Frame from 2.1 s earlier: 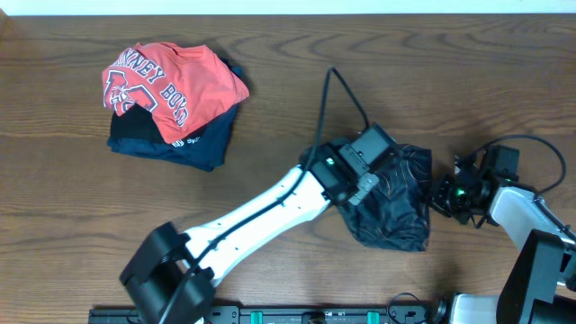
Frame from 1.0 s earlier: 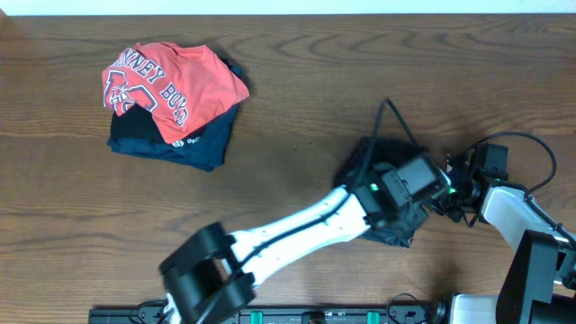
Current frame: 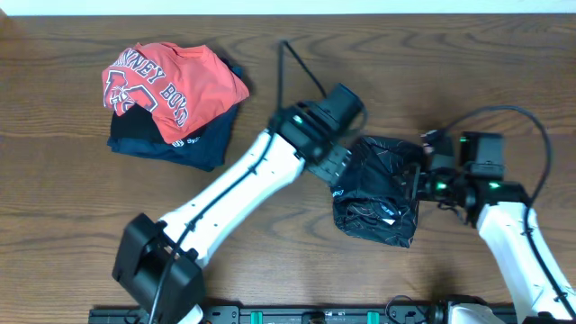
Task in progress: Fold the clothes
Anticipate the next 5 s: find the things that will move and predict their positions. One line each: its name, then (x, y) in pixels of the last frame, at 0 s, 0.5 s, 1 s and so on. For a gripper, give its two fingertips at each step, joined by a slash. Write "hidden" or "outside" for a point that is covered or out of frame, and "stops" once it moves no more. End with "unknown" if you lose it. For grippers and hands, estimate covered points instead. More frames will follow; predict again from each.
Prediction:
black patterned jersey: (378, 191) (378, 191) (382, 192) (391, 193) (406, 193) (406, 193) (406, 193) (408, 193) stops
robot's left gripper: (305, 149)/(336, 168) (274, 144)/(308, 160) stops
robot's right gripper: (394, 176)/(405, 178) (351, 195)/(366, 190) (383, 182)/(383, 182) (445, 164)/(445, 164) (462, 178)/(475, 184) (419, 165)/(438, 167) (411, 175)/(412, 175) (474, 167)/(474, 167) (471, 182)/(487, 191) (402, 182)/(416, 183) (403, 212)/(403, 212)

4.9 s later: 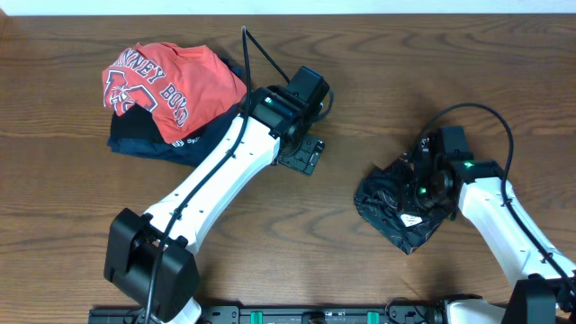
black patterned jersey: (409, 196) (409, 196) (411, 199) (414, 205) (420, 213) (424, 218) (424, 218) (424, 218) (407, 205) (372, 177) (354, 162)
robot's left gripper: (274, 144)/(307, 162) (274, 144)/(308, 161) (274, 144)/(308, 161) (274, 143)/(308, 161) (274, 143)/(308, 161) (276, 144)/(310, 162) (346, 163)/(373, 183) (390, 205)/(411, 227) (399, 211)/(400, 212) (323, 159)/(325, 160) (313, 159)/(337, 167)
robot's right gripper: (401, 204)/(401, 204) (403, 201)/(423, 202) (402, 198)/(402, 198) (424, 210)/(424, 210) (436, 236)/(436, 236) (436, 219)/(461, 236) (454, 191)/(471, 207) (462, 177)/(474, 191) (461, 177)/(473, 191) (440, 172)/(457, 182) (375, 176)/(391, 178)

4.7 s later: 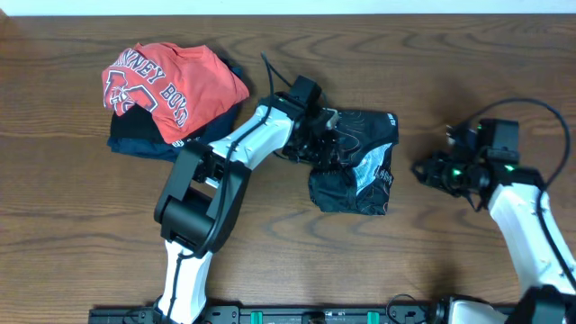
black patterned jersey: (354, 162) (354, 162) (354, 162) (354, 162) (354, 162) (361, 168) (365, 172) (365, 172) (366, 168) stops
robot's left gripper: (316, 160)/(335, 166) (309, 150)/(336, 160) (299, 141)/(328, 154) (298, 143)/(327, 155) (297, 138)/(332, 154) (307, 142)/(342, 160) (305, 144)/(340, 161) (298, 155)/(334, 172) stops
robot's right gripper: (415, 167)/(427, 172) (367, 190)/(378, 192) (354, 205)/(366, 209) (353, 208)/(353, 208) (376, 204)/(376, 204) (412, 217)/(412, 217) (420, 181)/(428, 184) (394, 147)/(410, 155) (394, 132)/(394, 132) (397, 119)/(408, 124) (392, 176)/(403, 181)

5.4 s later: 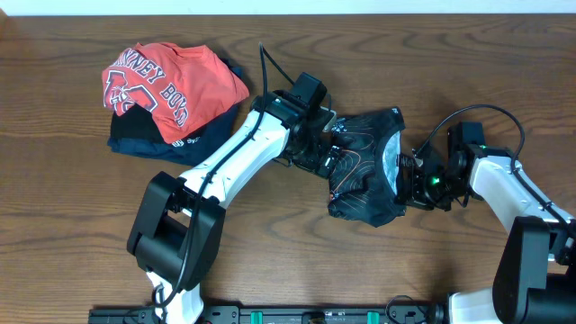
black patterned jersey: (367, 167) (374, 165) (377, 165) (378, 165) (380, 166) (383, 166) (387, 166) stops
robot's left gripper: (297, 154)/(332, 172) (297, 154)/(332, 172) (297, 154)/(332, 171) (297, 154)/(332, 172) (300, 148)/(336, 164) (342, 135)/(352, 141) (329, 122)/(339, 130) (303, 113)/(322, 118) (329, 127)/(347, 129) (352, 127)/(358, 128) (339, 96)/(346, 97)
robot's right gripper: (397, 201)/(397, 201) (419, 172)/(421, 172) (414, 176)/(418, 177) (388, 212)/(388, 212) (384, 184)/(387, 184) (391, 156)/(391, 156) (393, 181)/(393, 181) (395, 179)/(395, 179) (397, 177)/(397, 177) (402, 184)/(402, 184) (406, 185)/(406, 185)

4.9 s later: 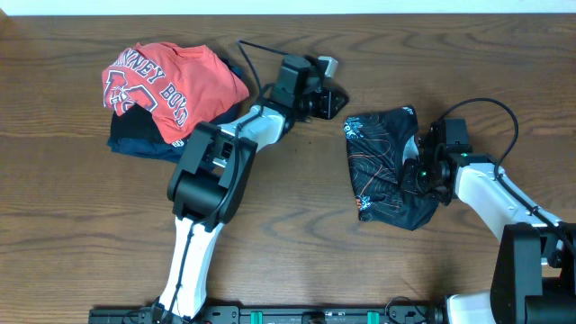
black patterned jersey: (390, 168) (390, 168) (392, 168) (404, 159) (415, 150) (420, 146) (414, 141) (414, 172) (418, 190) stops
robot's left gripper: (343, 98)/(348, 99) (334, 130)/(346, 127) (358, 169)/(378, 170) (361, 171)/(385, 172) (331, 153)/(357, 150) (336, 135)/(362, 140) (335, 137)/(361, 145) (323, 141)/(349, 146) (338, 164)/(364, 170) (369, 182)/(396, 190) (381, 174)/(406, 185)
robot's right gripper: (406, 185)/(406, 185) (405, 183)/(406, 184) (414, 169)/(422, 172) (417, 204)/(417, 204) (436, 183)/(436, 183) (454, 143)/(454, 143) (417, 156)/(417, 156) (407, 186)/(407, 186) (441, 191)/(441, 191) (441, 216)/(441, 216) (440, 212)/(440, 212)

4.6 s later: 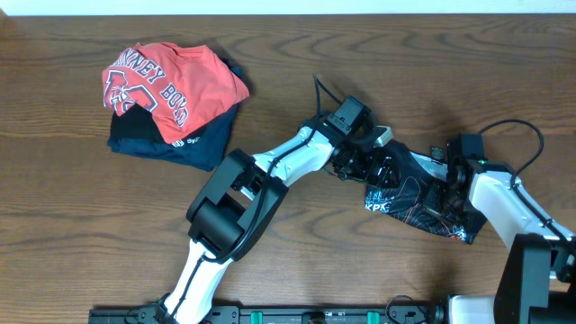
black patterned jersey: (422, 192) (423, 192) (424, 192) (394, 160) (279, 53) (186, 54) (171, 79) stops
robot's left gripper: (371, 179)/(397, 187) (388, 176)/(411, 186) (398, 185)/(406, 189) (368, 165)/(370, 165) (278, 22)/(280, 22) (170, 60)/(171, 60) (96, 111)/(135, 94) (61, 81)/(84, 71) (143, 82)/(154, 82) (131, 94)/(155, 92) (86, 80)/(144, 75)
robot's right gripper: (440, 215)/(440, 215) (440, 212)/(440, 212) (440, 212)/(440, 212) (449, 206)/(449, 206) (455, 190)/(455, 190) (453, 190)/(453, 190) (454, 190)/(454, 190) (454, 188)/(454, 188) (454, 188)/(454, 188) (453, 192)/(453, 192) (440, 144)/(457, 148)

